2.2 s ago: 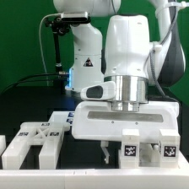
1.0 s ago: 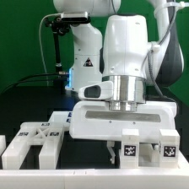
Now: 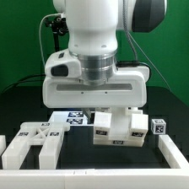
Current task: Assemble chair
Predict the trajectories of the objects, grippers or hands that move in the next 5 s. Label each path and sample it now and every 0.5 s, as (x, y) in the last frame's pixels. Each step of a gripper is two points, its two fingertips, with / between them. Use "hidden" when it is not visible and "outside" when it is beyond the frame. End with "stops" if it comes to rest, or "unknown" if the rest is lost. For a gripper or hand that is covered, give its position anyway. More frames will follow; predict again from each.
white chair seat with legs: (119, 126) (109, 126) (102, 129) (100, 136) (106, 139) stops
gripper: (93, 122)/(95, 122) (82, 119)/(84, 119) (76, 125)/(78, 125) (76, 133)/(77, 133) (81, 137)/(82, 138) (79, 139)/(84, 139) (66, 139)/(95, 139) (64, 139)/(95, 139) (54, 139)/(86, 140) (34, 118)/(70, 118) (25, 112)/(58, 111)

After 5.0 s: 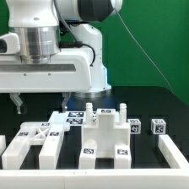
white chair seat with legs: (105, 140) (105, 140) (112, 141) (112, 141) (120, 141) (128, 142) stops
white chair backrest: (37, 141) (37, 141) (37, 141) (37, 141) (37, 141) (37, 141) (38, 141) (39, 141) (40, 141) (38, 138) (38, 103)
gripper: (25, 112)/(58, 111) (19, 118)/(51, 117) (28, 130)/(59, 128) (29, 130)/(59, 129) (21, 131)/(52, 130) (43, 141)/(73, 140) (44, 142)/(73, 141) (45, 146)/(64, 146) (48, 146)/(61, 146) (48, 146)/(61, 145) (48, 101)/(62, 100)

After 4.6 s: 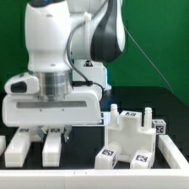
white chair seat with legs: (128, 142) (128, 142) (128, 142) (128, 142) (128, 142) (128, 142) (128, 142) (128, 142) (127, 141) (124, 142) (117, 142)
white chair backrest: (38, 138) (38, 94) (62, 90) (91, 91) (108, 90) (129, 89) (139, 93) (135, 96) (132, 102) (128, 110) (122, 118)
gripper: (46, 140)/(59, 140) (49, 98)/(63, 98) (59, 94)/(73, 94) (100, 96)/(114, 98) (113, 93)/(126, 95) (136, 93)/(150, 95) (149, 96)/(164, 98) (145, 100)/(160, 102) (143, 107)/(158, 108) (141, 109)/(156, 111) (125, 114)/(156, 117)

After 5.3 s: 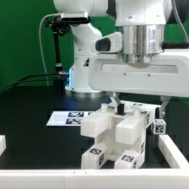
gripper: (123, 114)/(156, 117) (123, 113)/(155, 117) (122, 107)/(155, 110) (138, 77)/(169, 77) (140, 79)/(170, 80) (146, 82)/(174, 86) (150, 97)/(176, 101) (154, 114)/(180, 119) (153, 116)/(178, 122) (148, 124)/(173, 130) (151, 126)/(170, 130)

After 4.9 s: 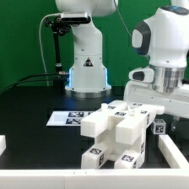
white tagged cube nut: (159, 127) (158, 127) (158, 127) (167, 101) (162, 92) (153, 86) (145, 80) (136, 86) (138, 94) (137, 101) (137, 105)
gripper: (149, 125)/(173, 131) (155, 127)/(166, 129) (155, 127)/(166, 129) (165, 102)/(176, 104) (146, 82)/(159, 83) (141, 85)/(154, 85) (137, 82)/(151, 81) (127, 86)/(142, 86) (130, 96)/(145, 96) (129, 102)/(143, 102) (128, 106)/(142, 106)

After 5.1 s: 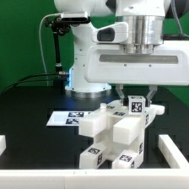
gripper: (128, 106)/(142, 106) (122, 106)/(148, 107) (119, 104)/(153, 105) (120, 106)/(154, 107) (130, 106)/(144, 106) (130, 106)/(145, 107) (130, 106)/(143, 108) (127, 106)/(144, 109) (119, 107)/(152, 109) (115, 109)/(149, 108) (124, 108)/(139, 108)

